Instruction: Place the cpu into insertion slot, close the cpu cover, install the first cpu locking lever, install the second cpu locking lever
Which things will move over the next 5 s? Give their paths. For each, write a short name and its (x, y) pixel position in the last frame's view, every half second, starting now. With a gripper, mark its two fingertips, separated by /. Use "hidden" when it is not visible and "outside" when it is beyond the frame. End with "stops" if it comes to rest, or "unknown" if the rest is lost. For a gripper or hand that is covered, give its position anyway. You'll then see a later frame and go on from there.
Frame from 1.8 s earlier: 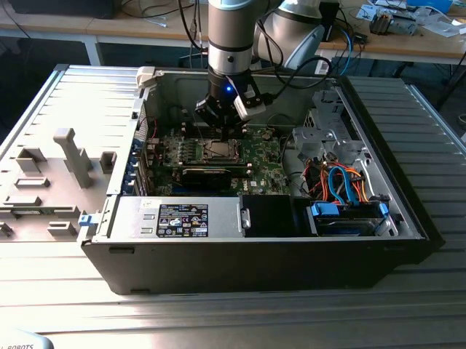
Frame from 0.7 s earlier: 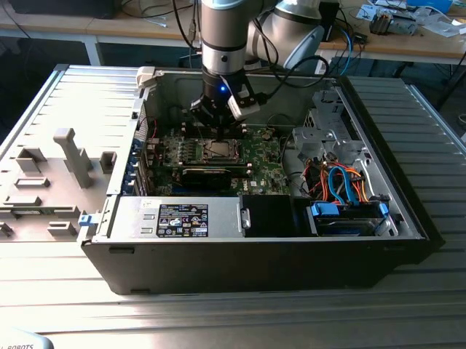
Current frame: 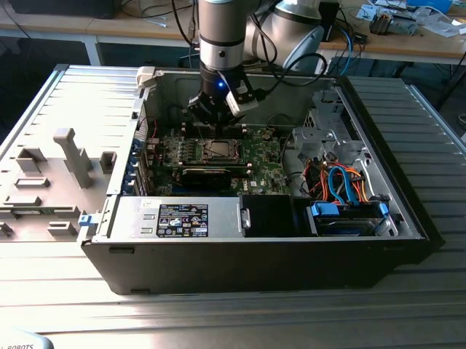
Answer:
gripper: (220, 137)/(219, 137) (219, 135)/(219, 135) (217, 135)/(217, 135) (214, 134)/(213, 134) (211, 134)/(211, 134) (209, 134)/(209, 134) (206, 134)/(205, 134) (198, 134)/(198, 134) (193, 132)/(192, 132) (189, 130)/(189, 130) (187, 127)/(186, 127)

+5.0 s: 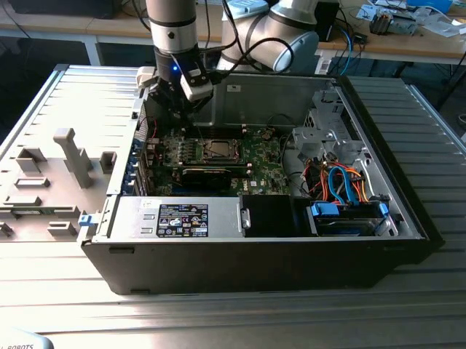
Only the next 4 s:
metal cpu locking lever: (197, 127) (197, 127) (198, 126) (199, 126) (201, 125) (202, 125) (203, 125) (209, 127) (216, 132)
gripper: (187, 127)/(186, 127) (187, 123)/(186, 123) (189, 121)/(188, 121) (194, 121)/(194, 121) (197, 121)/(197, 121) (198, 121)/(198, 121) (199, 121)/(199, 121) (203, 122)/(202, 122) (206, 122)/(205, 122)

